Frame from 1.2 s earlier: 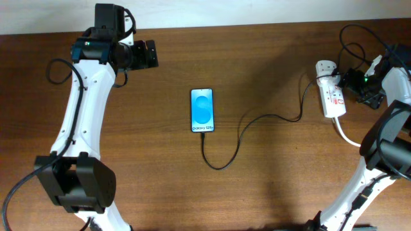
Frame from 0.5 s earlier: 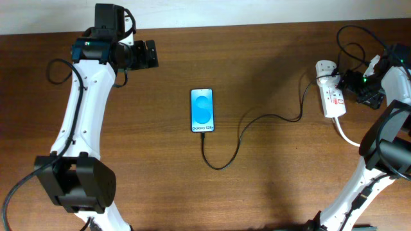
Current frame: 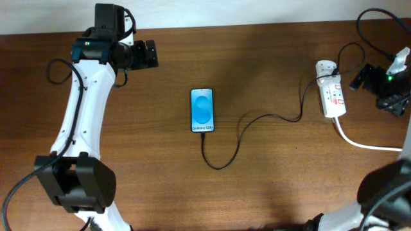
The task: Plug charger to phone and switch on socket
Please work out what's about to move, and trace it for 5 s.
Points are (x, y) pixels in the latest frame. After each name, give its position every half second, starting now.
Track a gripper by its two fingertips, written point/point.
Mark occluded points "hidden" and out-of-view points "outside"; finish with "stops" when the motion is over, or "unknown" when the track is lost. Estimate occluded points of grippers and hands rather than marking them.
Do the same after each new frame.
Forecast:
robot's left gripper: (122, 62)/(153, 57) (122, 63)/(153, 57) (122, 63)/(153, 57) (122, 63)/(153, 57) (122, 63)/(153, 57) (122, 63)/(153, 57) (122, 63)/(153, 57) (118, 63)/(150, 57) (104, 78)/(140, 72) (119, 120)/(152, 122) (115, 133)/(149, 137)
robot's right gripper: (349, 86)/(378, 104) (311, 175)/(351, 179) (300, 165)/(337, 160) (281, 155)/(316, 141) (277, 142)/(311, 131) (279, 142)/(311, 135) (286, 140)/(320, 136) stops

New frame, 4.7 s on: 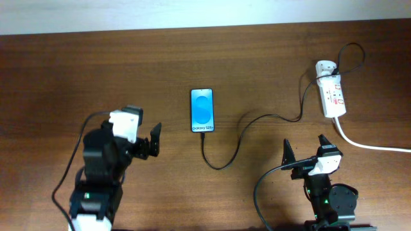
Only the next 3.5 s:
robot's left gripper: (127, 118)/(159, 125) (109, 137)/(144, 139) (101, 149)/(135, 146) stops

